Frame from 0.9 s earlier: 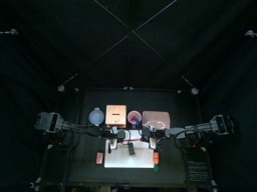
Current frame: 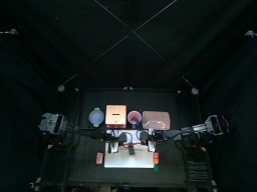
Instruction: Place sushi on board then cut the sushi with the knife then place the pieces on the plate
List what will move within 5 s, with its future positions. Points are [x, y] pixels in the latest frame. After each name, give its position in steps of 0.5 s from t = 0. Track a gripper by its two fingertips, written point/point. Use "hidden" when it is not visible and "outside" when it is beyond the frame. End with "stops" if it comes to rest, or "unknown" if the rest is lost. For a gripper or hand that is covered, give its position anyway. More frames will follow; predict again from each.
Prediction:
dark green sushi roll piece: [131, 144] [131, 144] [131, 144] [131, 143] [131, 141] [132, 139] stops
robot's left gripper: [124, 144]/[124, 147] [124, 145]/[124, 148] [124, 145]/[124, 148] [125, 144]/[125, 148] [126, 141]/[126, 145] [127, 139]/[127, 142] [126, 144]/[125, 148] [125, 148]/[125, 151] [125, 148]/[125, 152] [125, 148]/[125, 151] [126, 144]/[126, 148]

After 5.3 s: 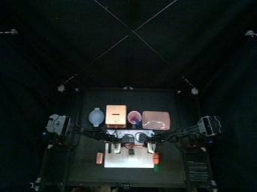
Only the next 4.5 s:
red toy knife: [136, 146] [136, 148] [136, 150] [136, 151] [136, 151] [136, 153] [135, 155] [135, 154] [135, 149] [135, 145]
robot's left gripper: [126, 144]/[126, 147] [126, 147]/[125, 150] [126, 151]/[125, 154] [126, 151]/[125, 155] [125, 152]/[125, 155] [125, 154]/[124, 157] [124, 155]/[124, 159] [124, 153]/[123, 157] [125, 145]/[125, 149] [127, 140]/[126, 148]
robot's right gripper: [142, 146]/[142, 144] [142, 148]/[142, 147] [143, 151]/[143, 150] [143, 151]/[143, 150] [143, 152]/[143, 151] [143, 156]/[143, 155] [143, 157]/[143, 156] [142, 154]/[142, 153] [143, 146]/[143, 145] [143, 144]/[143, 143]

